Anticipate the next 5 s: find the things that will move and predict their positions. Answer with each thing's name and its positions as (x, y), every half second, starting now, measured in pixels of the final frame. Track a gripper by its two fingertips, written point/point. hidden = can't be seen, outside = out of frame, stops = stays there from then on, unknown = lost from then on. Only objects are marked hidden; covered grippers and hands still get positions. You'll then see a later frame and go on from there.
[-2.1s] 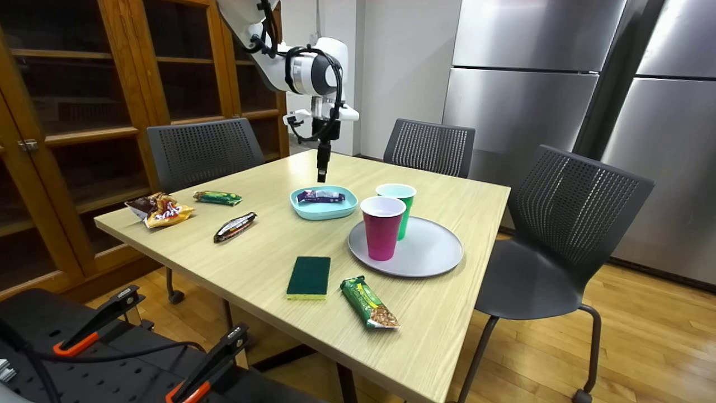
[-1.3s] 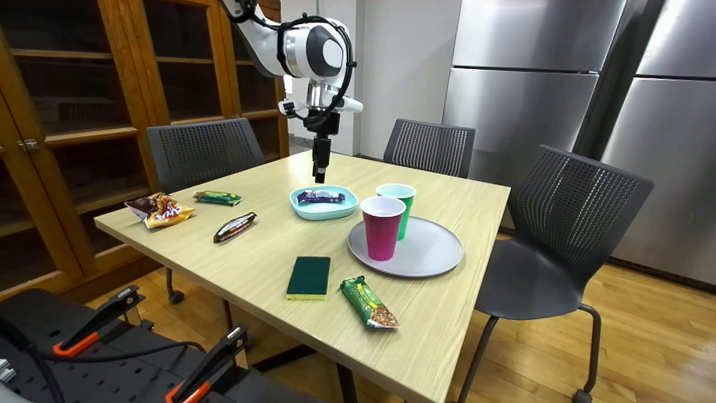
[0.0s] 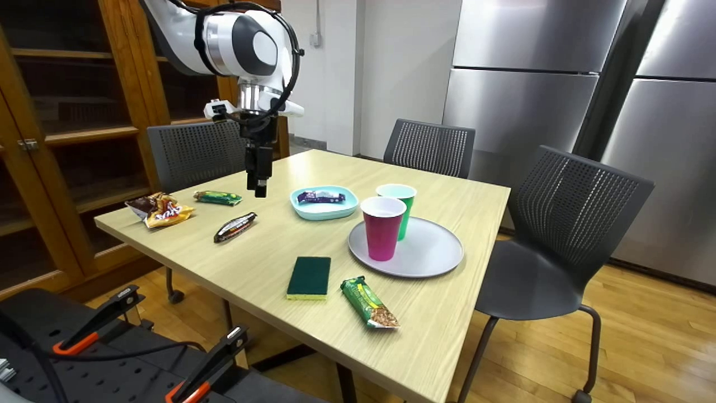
gripper: (262, 196)/(252, 190) (264, 198)/(254, 191) (262, 207)/(248, 203) (255, 225)/(235, 223) (261, 225)/(236, 225) (259, 212)/(232, 210) (250, 211)/(220, 209) (249, 219)/(217, 217) (245, 224)/(222, 223) (236, 226)/(231, 226) (235, 226)/(231, 226)

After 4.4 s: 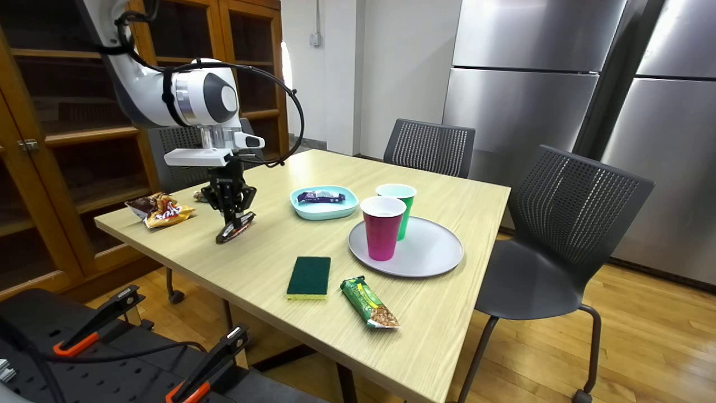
dark brown candy bar: (235, 227) (238, 220) (241, 212) (249, 203) (269, 191) (289, 180) (305, 177) (314, 190) (323, 203) stops
gripper: (237, 226)/(230, 226) (236, 226)/(231, 226) (237, 222)/(234, 221) (245, 201)/(241, 200) (263, 183)/(260, 181) (288, 172)/(287, 170) (306, 179)/(305, 177) (318, 188)/(317, 186) (322, 191)/(319, 187) (322, 192)/(315, 181) (316, 182)/(307, 171)

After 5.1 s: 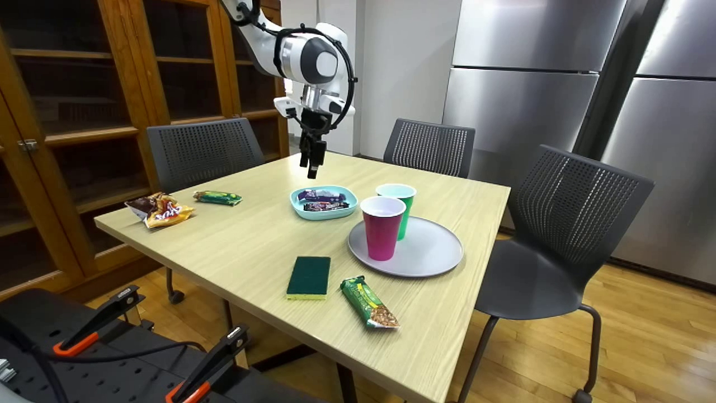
gripper: (313, 179)/(303, 169) (291, 176)/(278, 168) (288, 178)/(276, 170) (288, 178)/(275, 170) (257, 176)/(250, 169) (224, 179)/(225, 171) (217, 185)/(224, 176) (213, 192)/(223, 183) (214, 198)/(225, 189) stops

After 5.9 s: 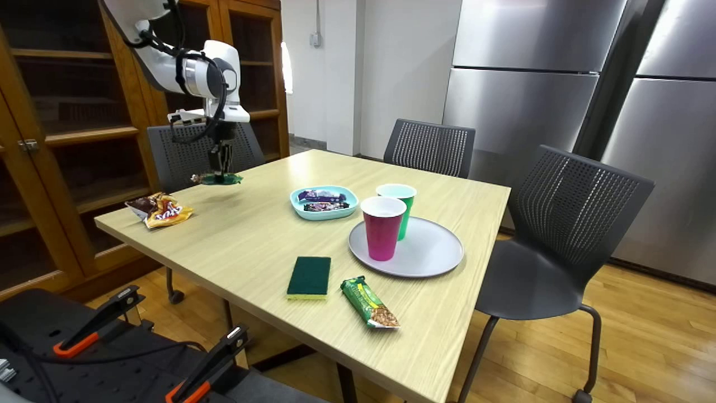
green granola bar: (217, 179) (250, 167) (283, 156) (295, 167) (307, 177) (316, 185) (319, 191) (321, 198) stops
gripper: (220, 182)/(223, 179) (254, 161)/(256, 158) (287, 160)/(288, 156) (309, 167)/(309, 163) (317, 181)/(315, 177) (320, 190)/(318, 186) (321, 191)/(319, 187) (321, 189)/(317, 181) (321, 176)/(316, 167) (317, 172)/(307, 163) (317, 176)/(300, 167)

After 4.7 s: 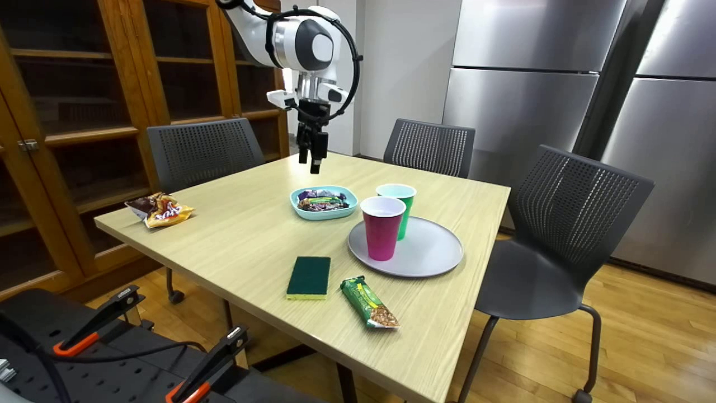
gripper: (316, 174)/(303, 165) (318, 177)/(300, 169) (318, 178)/(300, 170) (329, 176)/(304, 170) (324, 176)/(293, 170) (325, 187)/(289, 181) (340, 195)/(299, 192) (342, 197)/(301, 194) (341, 200)/(299, 198) (338, 203)/(292, 202) (347, 205)/(298, 205)

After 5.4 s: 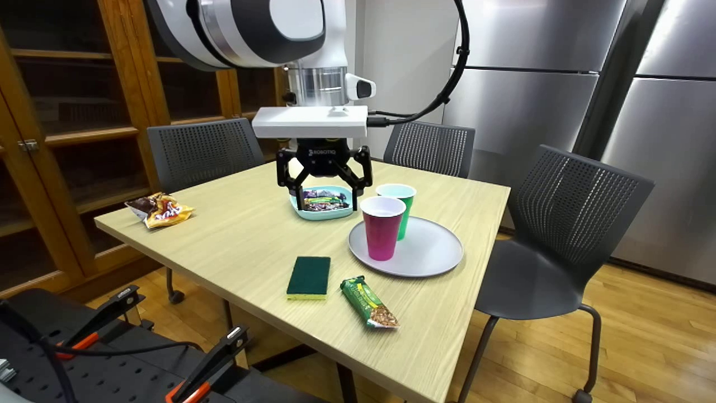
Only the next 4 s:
gripper: (353, 207)/(303, 208) (363, 218)/(312, 220) (375, 227)/(325, 233) (379, 236)/(330, 244) (383, 250)/(333, 259) (389, 267)/(340, 275) (392, 275)/(345, 283) (392, 281)/(345, 289) (388, 292)/(340, 300)

